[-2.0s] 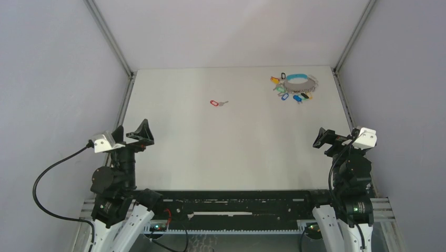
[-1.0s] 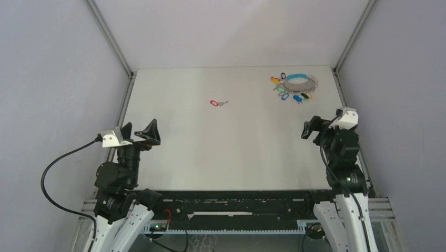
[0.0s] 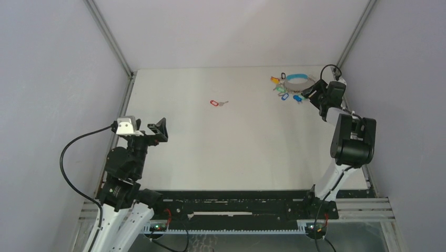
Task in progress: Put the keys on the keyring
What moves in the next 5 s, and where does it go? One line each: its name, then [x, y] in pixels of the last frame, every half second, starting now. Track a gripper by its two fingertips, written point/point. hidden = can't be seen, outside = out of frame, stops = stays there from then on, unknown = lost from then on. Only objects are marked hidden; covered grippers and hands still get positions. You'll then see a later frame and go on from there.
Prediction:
large keyring with coloured key tags: [295, 86] [295, 86] [295, 86] [295, 86] [293, 86] [289, 93] [284, 103] [278, 113] stops
robot's right gripper: [305, 91]/[313, 98] [305, 84]/[308, 88] [304, 85]/[307, 89] [303, 85]/[306, 89] [300, 86]/[302, 90] [296, 89]/[298, 91] [288, 103]/[290, 105] [284, 116]/[289, 119] [299, 123]/[305, 128] [296, 120]/[300, 124] [294, 123]/[294, 124]

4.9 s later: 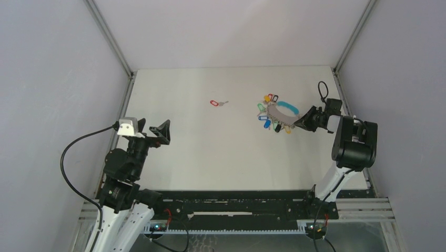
large keyring with coloured key tags: [278, 113] [269, 113] [250, 138] stops
robot's left gripper: [146, 118]/[168, 119] [154, 118]/[175, 121] [171, 126]/[188, 129] [186, 145]/[199, 144] [198, 151]/[212, 150] [208, 150]/[221, 151] [207, 148]/[221, 147] [203, 147]/[217, 145] stops
robot's right gripper: [295, 123]/[295, 123] [275, 125]/[275, 125] [245, 148]/[245, 148] [231, 159]/[234, 158] [242, 153]/[248, 151] [246, 156]/[252, 154] [234, 160]/[237, 158] [235, 163]/[237, 161] stops

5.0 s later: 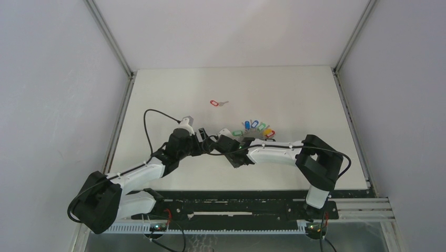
large keyring with coloured key tags: [250, 141] [252, 140] [252, 139] [253, 138] [253, 138] [254, 138] [254, 137] [254, 137] [254, 137] [253, 138] [242, 147]
robot's left gripper: [202, 146]/[216, 143] [202, 146]/[216, 143] [202, 145]/[216, 142] [202, 145]/[216, 142] [202, 145]/[216, 142] [202, 145]/[216, 142] [202, 145]/[216, 142] [202, 145]/[216, 142] [202, 145]/[216, 142] [199, 140]/[212, 137] [197, 135]/[209, 134]
robot's right gripper: [238, 161]/[239, 159] [239, 160]/[242, 158] [239, 159]/[242, 156] [237, 157]/[239, 156] [237, 157]/[238, 156] [239, 157]/[240, 157] [240, 157]/[241, 157] [239, 157]/[241, 157] [241, 157]/[241, 156] [241, 149]/[241, 149] [236, 145]/[236, 145]

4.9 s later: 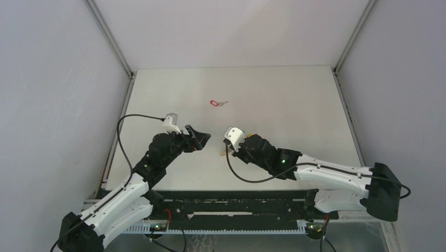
large keyring with coloured key tags: [242, 146] [239, 150] [239, 152] [238, 152] [237, 152] [237, 152] [236, 152] [236, 152] [235, 153] stops
robot's left gripper: [196, 136]/[209, 134] [203, 134]/[215, 137] [210, 131]/[222, 142] [222, 132]/[228, 148] [233, 139]/[234, 147] [236, 141]/[236, 145] [237, 142]/[237, 145] [237, 145]/[237, 145] stops

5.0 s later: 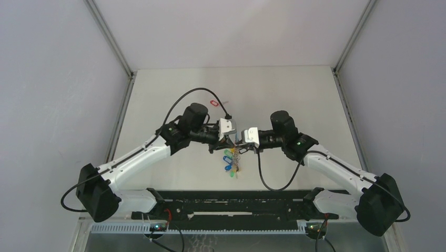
large keyring with coloured key tags: [233, 155] [233, 155] [233, 155] [236, 152] [240, 148] stops
key with red tag: [218, 103] [218, 103] [218, 103] [218, 103] [218, 103] [218, 103] [218, 103] [218, 113] [218, 135] [216, 142] [213, 142]
robot's left gripper: [234, 147]/[234, 147] [233, 147]/[233, 147] [232, 144]/[232, 147] [216, 126]/[223, 139] [206, 109]/[220, 118] [208, 97]/[219, 100] [215, 99]/[222, 99] [219, 110]/[221, 109] [217, 138]/[220, 137] [201, 137]/[216, 132] [176, 131]/[193, 125]
robot's right gripper: [235, 147]/[235, 145] [234, 147]/[234, 146] [234, 145]/[234, 144] [240, 138]/[240, 138] [246, 135]/[246, 134] [248, 133]/[248, 133] [248, 133]/[248, 133] [248, 133]/[248, 133] [247, 135]/[247, 134] stops

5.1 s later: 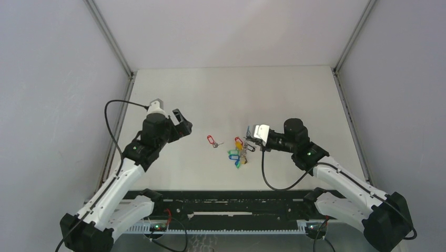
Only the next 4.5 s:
robot's left gripper: [173, 131]/[190, 124] [187, 136]/[203, 132] [203, 127]/[214, 134] [215, 134]/[220, 139] [212, 138]/[218, 142] [214, 148]/[220, 150] [211, 142]/[217, 144] [216, 139]/[220, 141] [217, 144]/[220, 145] [217, 145]/[219, 145]

